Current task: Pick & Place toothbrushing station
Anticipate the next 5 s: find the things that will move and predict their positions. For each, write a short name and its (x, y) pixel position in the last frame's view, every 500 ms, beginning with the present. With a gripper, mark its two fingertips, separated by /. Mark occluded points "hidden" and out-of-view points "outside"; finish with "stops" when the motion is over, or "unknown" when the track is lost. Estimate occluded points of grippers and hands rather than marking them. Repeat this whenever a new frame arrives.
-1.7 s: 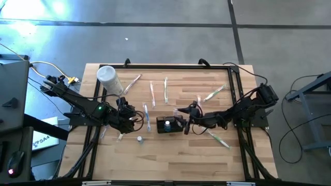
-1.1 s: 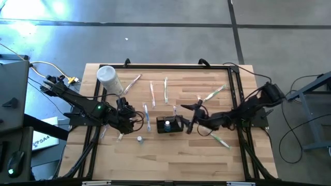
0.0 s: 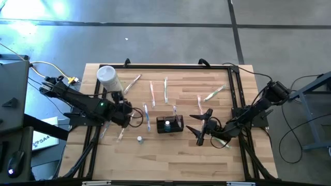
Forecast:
wrapped blue toothbrush: (147, 117) (147, 117) (147, 117) (147, 117) (147, 117) (147, 117) (147, 117) hidden hidden (148, 108) (152, 106)
robot's left gripper: (127, 98)/(129, 109) (141, 91)/(140, 101) (146, 101)/(142, 110) (150, 109)/(144, 117) (149, 113)/(143, 120) (150, 119)/(142, 123) (147, 122)/(142, 124) (145, 123)/(145, 123) (143, 114)/(143, 114) (150, 106)/(150, 106) (155, 107)/(155, 107)
robot's right gripper: (186, 126)/(189, 116) (186, 126)/(189, 117) (185, 122)/(188, 113) (182, 114)/(187, 105) (182, 112)/(186, 103) (182, 112)/(186, 103) (182, 112)/(186, 103) (181, 112)/(186, 104) (184, 112)/(189, 104) (188, 115)/(193, 107) (189, 120)/(194, 111)

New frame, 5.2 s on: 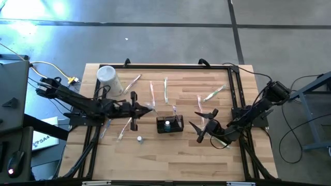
wrapped blue toothbrush: (153, 109) (156, 112) (159, 114) (159, 114) (158, 115) (160, 117) stops
robot's left gripper: (152, 109)/(152, 109) (158, 114)/(158, 114) (159, 113)/(159, 113) (159, 114)/(159, 114) (159, 116)/(159, 116) (159, 117)/(159, 117) (159, 114)/(160, 120) (158, 112)/(159, 120) (145, 104)/(146, 112) (146, 93)/(143, 101) (154, 92)/(149, 98)

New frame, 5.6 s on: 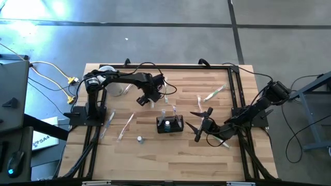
wrapped orange toothbrush: (152, 95) (151, 101) (149, 106) (148, 112) (155, 120) (158, 116) (160, 116) (158, 116) (156, 117) (157, 121) (158, 121)
robot's left gripper: (152, 98)/(147, 103) (147, 105)/(146, 105) (140, 108)/(139, 108) (149, 109)/(149, 109) (162, 119)/(162, 120) (158, 112)/(158, 112) (162, 115)/(162, 115) (157, 113)/(157, 114) (157, 115)/(157, 115) (157, 117)/(157, 118) (160, 117)/(160, 120)
robot's right gripper: (185, 122)/(190, 113) (185, 123)/(189, 114) (186, 126)/(190, 117) (187, 126)/(191, 117) (188, 129)/(191, 119) stops

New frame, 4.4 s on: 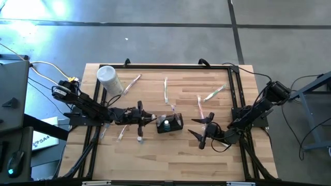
robot's left gripper: (157, 117)/(157, 118) (160, 117)/(160, 119) (160, 114)/(160, 121) (159, 112)/(160, 122) (160, 110)/(161, 119) (161, 112)/(160, 122) (158, 110)/(158, 120) (157, 109)/(156, 120) (154, 106)/(154, 118) (148, 103)/(148, 115) (148, 105)/(148, 116)
robot's right gripper: (188, 129)/(191, 120) (188, 129)/(191, 120) (188, 130)/(191, 120) (188, 130)/(191, 120) (188, 130)/(191, 120) (188, 130)/(191, 121) (188, 132)/(191, 122) (195, 121)/(199, 112) (198, 124)/(200, 117) (209, 137)/(210, 131) (211, 134)/(213, 127)

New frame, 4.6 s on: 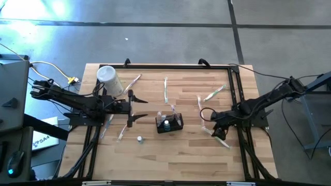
wrapped green toothbrush: (217, 138) (216, 138) (216, 138) (215, 137) (213, 134) hidden (203, 117) (192, 107) (185, 108) (179, 111) (177, 113)
robot's left gripper: (148, 103)/(148, 115) (148, 105)/(148, 116) (148, 108)/(147, 119) (147, 109)/(147, 119) stops
robot's right gripper: (211, 135)/(213, 129) (211, 133)/(213, 126) (210, 136)/(211, 130) (210, 133)/(211, 129) (208, 131)/(209, 130) (196, 120)/(196, 120) (193, 110)/(193, 110) (186, 106)/(186, 106) (186, 105)/(186, 105) (180, 107)/(180, 107) (177, 110)/(177, 110)

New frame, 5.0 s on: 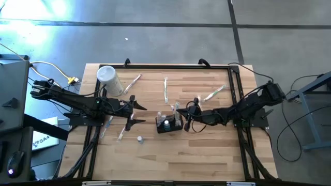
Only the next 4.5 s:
robot's right gripper: (177, 110)/(177, 110) (177, 112)/(177, 112) (177, 112)/(177, 112) (177, 114)/(177, 114) (177, 117)/(178, 114) (182, 114)/(186, 108) (202, 99)/(208, 95) (213, 88)/(219, 84) (206, 94)/(210, 89) (195, 93)/(198, 88)

